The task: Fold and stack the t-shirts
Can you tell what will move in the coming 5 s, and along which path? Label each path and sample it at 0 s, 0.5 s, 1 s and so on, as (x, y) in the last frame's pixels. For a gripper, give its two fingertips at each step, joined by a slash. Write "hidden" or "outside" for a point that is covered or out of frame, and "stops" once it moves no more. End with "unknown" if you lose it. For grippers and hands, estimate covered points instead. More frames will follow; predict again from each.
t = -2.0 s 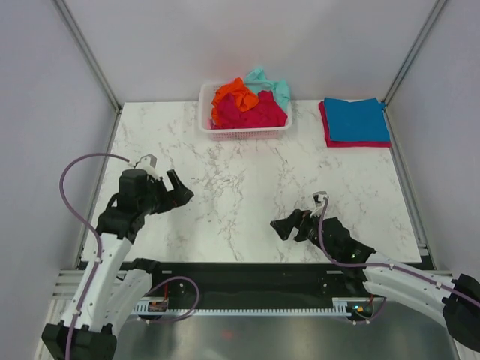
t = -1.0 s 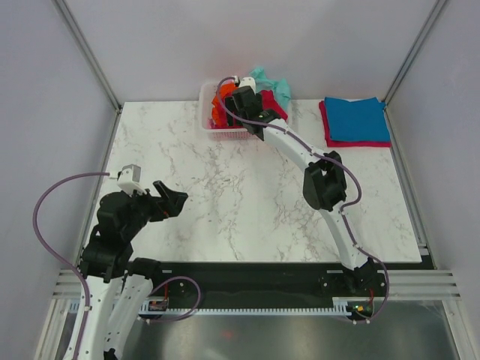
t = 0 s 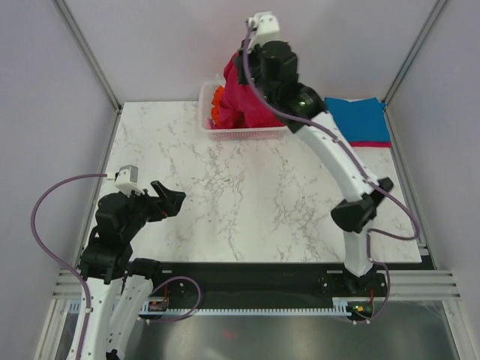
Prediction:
crimson t-shirt: (251, 96) (255, 168) (253, 174) (253, 174) (253, 174) (258, 180) (272, 202) (272, 216) stops
robot's left gripper: (162, 197)/(184, 192) (162, 197)/(184, 192) (162, 197)/(184, 192) (155, 198)/(177, 192) (154, 198)/(176, 192) (153, 198)/(176, 192) (153, 198)/(176, 191) (186, 207)/(208, 202) (224, 175)/(245, 173) (244, 171)/(255, 172) (241, 171)/(241, 171)
robot's right gripper: (237, 58)/(237, 58) (306, 150)/(335, 155) (254, 219)/(279, 216) (164, 181)/(186, 172) (190, 173)/(201, 169) (210, 195)/(210, 195) (265, 267)/(265, 267) (302, 257)/(302, 257) (304, 252)/(304, 252) stops

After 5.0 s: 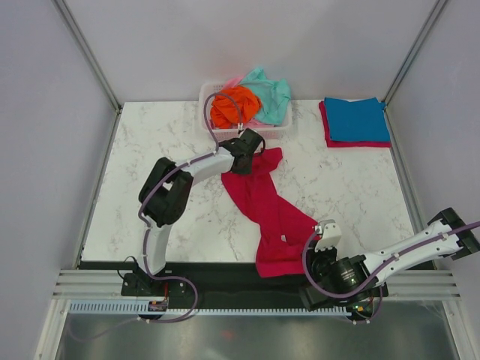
crimson t-shirt: (272, 216) (257, 201) (222, 201) (232, 205) (243, 197) (254, 196) (263, 193) (263, 193) (263, 193) (263, 193) (257, 195)
robot's left gripper: (242, 172)/(242, 172) (191, 151)/(191, 151) (130, 159)/(130, 159) (72, 180)/(72, 180) (122, 148)/(122, 148) (177, 164)/(177, 164) (184, 172)/(184, 172) (180, 174)/(180, 174) (178, 174)/(178, 174) stops
robot's right gripper: (304, 254)/(304, 254) (272, 233)/(272, 233) (328, 146)/(328, 146) (384, 141)/(384, 141) (367, 149)/(367, 149) (358, 143)/(360, 143) (260, 194)/(286, 188) (198, 239)/(218, 227) (201, 236)/(215, 228) (214, 227)/(217, 226) (256, 225)/(256, 225)

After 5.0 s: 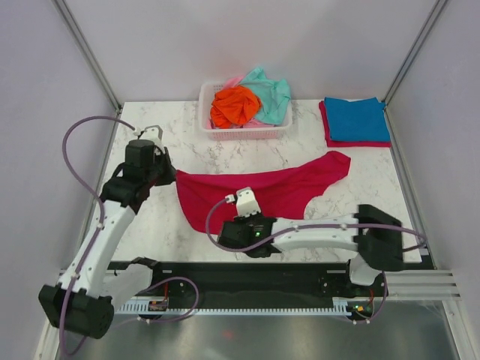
crimson t-shirt: (257, 195) (203, 196) (191, 202) (223, 176) (354, 178) (367, 198) (233, 172) (234, 226) (233, 232) (230, 234) (266, 203)
robot's left gripper: (175, 170)/(175, 170) (128, 152)/(128, 152) (89, 155)/(89, 155) (121, 144)/(121, 144) (83, 152)/(83, 152) (181, 160)/(182, 160) (154, 163)/(156, 163) (166, 169)/(170, 169) (179, 196)/(190, 195) stops
robot's right gripper: (257, 223)/(257, 223) (287, 172)/(287, 172) (309, 126)/(309, 126) (360, 98)/(360, 98) (423, 102)/(423, 102) (304, 117)/(304, 117) (276, 114)/(276, 114) (292, 153)/(326, 147) (258, 197)/(283, 189) (234, 219)/(248, 214) (279, 177)/(282, 177)

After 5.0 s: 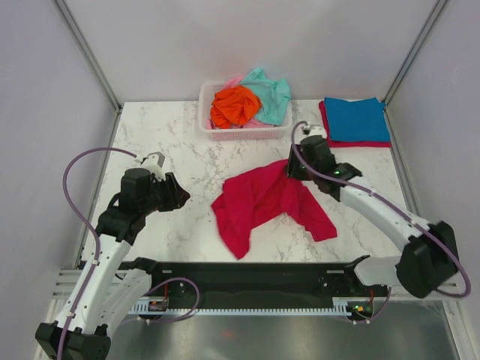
crimson t-shirt: (269, 200) (300, 185) (301, 183) (300, 182) (293, 181) (265, 204) (259, 211) (259, 212) (259, 212) (258, 206) (254, 183)
robot's left gripper: (179, 195)/(189, 194) (183, 196)/(192, 195) (184, 196)/(193, 195) (183, 195)/(192, 194) (181, 194)/(191, 193) (180, 193)/(189, 192) (180, 201)/(196, 197) (180, 233)/(195, 225) (184, 233)/(191, 228) (182, 181)/(182, 181) (106, 142)/(106, 142)
robot's right gripper: (283, 171)/(294, 171) (272, 196)/(297, 194) (249, 218)/(267, 214) (259, 213)/(260, 213) (212, 162)/(212, 162) (321, 140)/(321, 140) (329, 179)/(329, 179) (320, 187)/(320, 187) (318, 190)/(318, 190) (321, 165)/(321, 165) (391, 139)/(391, 139)

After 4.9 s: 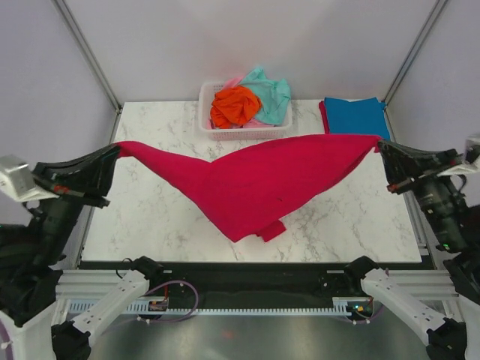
crimson t-shirt: (254, 179) (254, 210) (253, 211) (262, 227) (264, 230) (264, 215) (264, 199) (264, 195) (264, 195) (264, 195) (267, 192)
robot's left gripper: (119, 142)/(119, 142) (46, 158)/(46, 158) (162, 89)/(162, 89) (182, 136)/(204, 136) (188, 176)/(209, 173) (198, 182)/(217, 177) (197, 155)/(216, 150) (172, 179)/(193, 170) (181, 232)/(194, 220) (182, 237)/(190, 230) (184, 201)/(184, 201)
robot's right gripper: (379, 137)/(379, 137) (440, 156)/(440, 156) (353, 123)/(353, 123) (323, 147)/(350, 148) (309, 183)/(333, 187) (299, 177)/(321, 181) (294, 155)/(315, 159) (306, 156)/(331, 160) (319, 214)/(339, 229) (323, 214)/(339, 232) (325, 213)/(341, 231)

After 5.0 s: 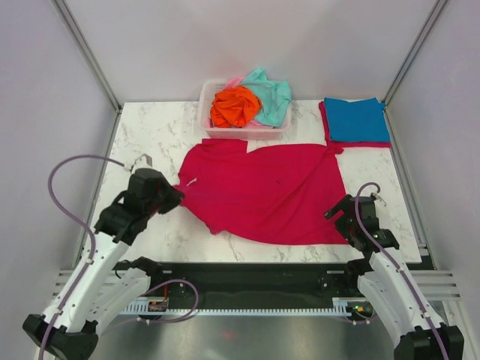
crimson t-shirt: (267, 191) (272, 188) (272, 187) (272, 187) (272, 188) (263, 191) (256, 196) (256, 198) (256, 198) (256, 198) (253, 193)
robot's left gripper: (183, 195)/(183, 195) (197, 175)/(211, 170) (183, 192)/(193, 186) (192, 197)/(203, 190) (200, 185)/(200, 185) (182, 207)/(182, 207) (172, 232)/(172, 232) (174, 222)/(174, 222) (177, 217)/(177, 217) stops
robot's right gripper: (325, 213)/(341, 231) (322, 193)/(340, 209) (321, 198)/(340, 213) (317, 202)/(337, 215) (317, 200)/(336, 213) (317, 203)/(336, 218) (317, 212)/(336, 228) (304, 230)/(326, 242) (306, 243)/(322, 257) (314, 251)/(314, 251) (326, 222)/(326, 222)

